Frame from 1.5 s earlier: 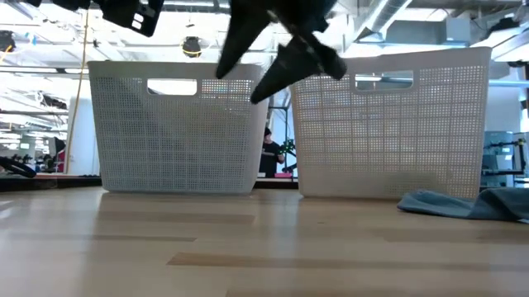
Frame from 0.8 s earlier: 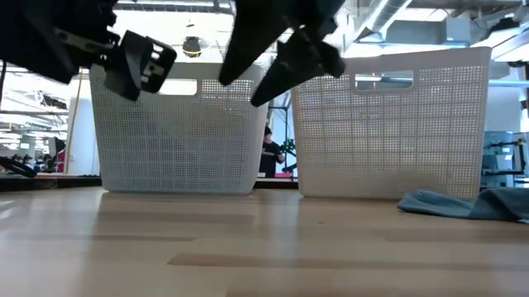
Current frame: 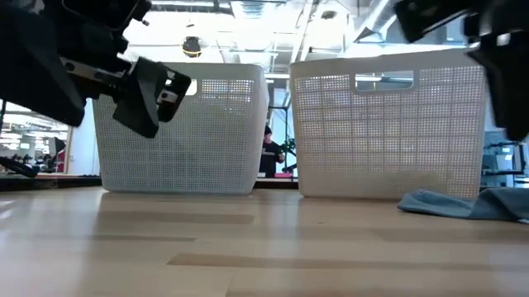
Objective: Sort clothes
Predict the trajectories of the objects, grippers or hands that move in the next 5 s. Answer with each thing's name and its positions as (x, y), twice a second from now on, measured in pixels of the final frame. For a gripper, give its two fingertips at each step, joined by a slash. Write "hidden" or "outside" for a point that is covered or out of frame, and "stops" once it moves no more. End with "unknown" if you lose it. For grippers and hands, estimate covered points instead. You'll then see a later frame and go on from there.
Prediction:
blue cloth with white tag: (471, 205) (464, 195) (456, 185) (426, 159) (312, 79) (251, 49) (246, 47) (236, 43) (226, 37) (215, 37) (200, 58)
robot's left gripper: (155, 151)/(87, 145) (148, 135)/(71, 127) (152, 128)/(75, 117) (190, 28)/(120, 1) outside outside outside outside outside outside outside
robot's right gripper: outside/(514, 124) outside outside (416, 130)/(417, 130) outside outside outside outside outside outside outside

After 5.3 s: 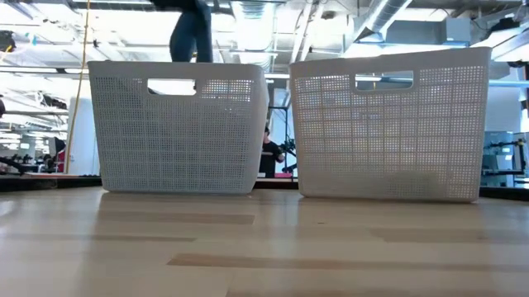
teal garment: hidden hidden hidden hidden hidden hidden hidden hidden (506, 177) (475, 172) (437, 126)
robot's left gripper: (199, 14)/(199, 14) (207, 87)/(207, 88) (216, 79)/(218, 79) (218, 22)/(211, 9) outside outside outside outside outside outside outside
robot's right gripper: outside outside outside outside outside outside outside outside outside (526, 178)/(527, 179) (410, 96)/(411, 98)

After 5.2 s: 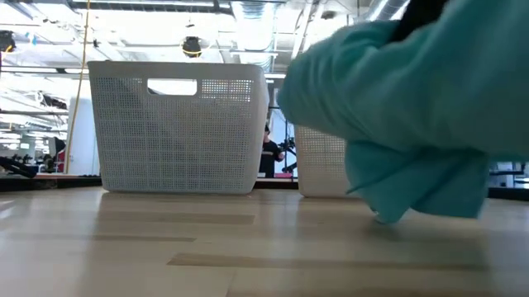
teal garment: (422, 103) (380, 60) (339, 17) (386, 12) (358, 6) (350, 11) (369, 38) (389, 70) (397, 99) (406, 119) (409, 128)
robot's left gripper: outside outside outside outside (227, 45)/(146, 32) (276, 84)/(222, 76) (269, 97)/(216, 88) (265, 102)/(210, 92) (272, 90)/(220, 80) (273, 89)/(222, 80) (274, 99)/(226, 90)
robot's right gripper: (383, 68)/(385, 70) (350, 11)/(351, 14) outside outside outside outside (333, 37)/(334, 37) (364, 72)/(365, 72) (366, 99)/(367, 99) (364, 144)/(365, 143) (366, 159)/(367, 157)

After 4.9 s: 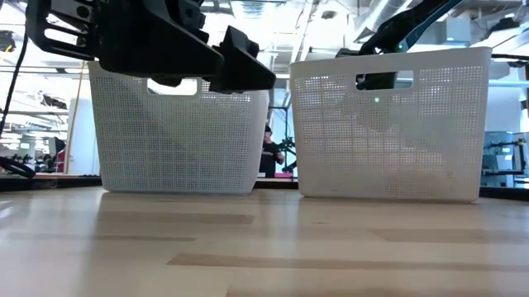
teal garment: (409, 128) (409, 128) (409, 128) (409, 128) (391, 111) (361, 82) (326, 55) (269, 40) (229, 59) (227, 87) (227, 88)
robot's left gripper: (274, 99)/(226, 90) (273, 99)/(226, 89) (272, 101)/(225, 91) (278, 90)/(232, 78) (270, 105)/(222, 97) (262, 125)/(216, 120) (241, 158)/(193, 156) (232, 171)/(185, 170) (226, 178)/(177, 179) stops
robot's right gripper: (366, 157)/(367, 156) (365, 161)/(368, 157) (358, 122)/(364, 117) (356, 124)/(363, 120) (363, 158)/(365, 157) (343, 82)/(343, 82) outside outside (228, 30)/(228, 31) (232, 67)/(237, 72) (267, 28)/(271, 41)

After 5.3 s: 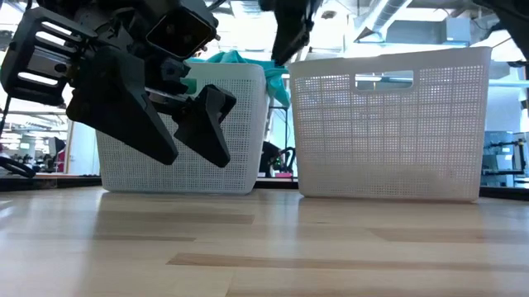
light gray mesh basket: (178, 127) (178, 127) (178, 127) (178, 127) (178, 127) (178, 127) (185, 127) (197, 126) (203, 126) stops
robot's left gripper: (226, 178)/(177, 179) (225, 179)/(175, 180) (225, 178)/(176, 180) (231, 172)/(182, 173) (235, 168)/(187, 168) (238, 164)/(191, 163) stops
robot's right gripper: (273, 63)/(277, 70) (284, 83)/(286, 83) (268, 73)/(268, 73) (246, 59)/(246, 59) (232, 63)/(232, 63) (231, 90)/(231, 90) (242, 103)/(242, 103) (256, 101)/(256, 101) (252, 96)/(252, 96) (217, 64)/(217, 64) (213, 110)/(214, 111)

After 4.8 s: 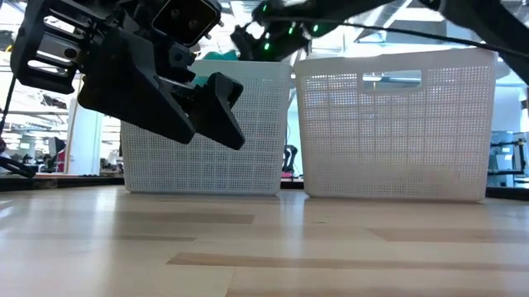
robot's left gripper: (242, 159)/(195, 158) (236, 164)/(186, 163) (235, 165)/(185, 164) (235, 165)/(186, 163) (240, 158)/(192, 155) (239, 159)/(191, 157) (239, 159)/(191, 157) (239, 159)/(191, 157) (239, 160)/(190, 157) (236, 161)/(186, 159) (237, 160)/(185, 160)
robot's right gripper: (214, 85)/(214, 86) (215, 117)/(216, 119) (222, 74)/(227, 80) (246, 35)/(251, 45) (256, 42)/(262, 51) (276, 56)/(280, 65) (293, 52)/(293, 64) (298, 52)/(298, 64) (310, 37)/(309, 52) outside/(358, 12) outside

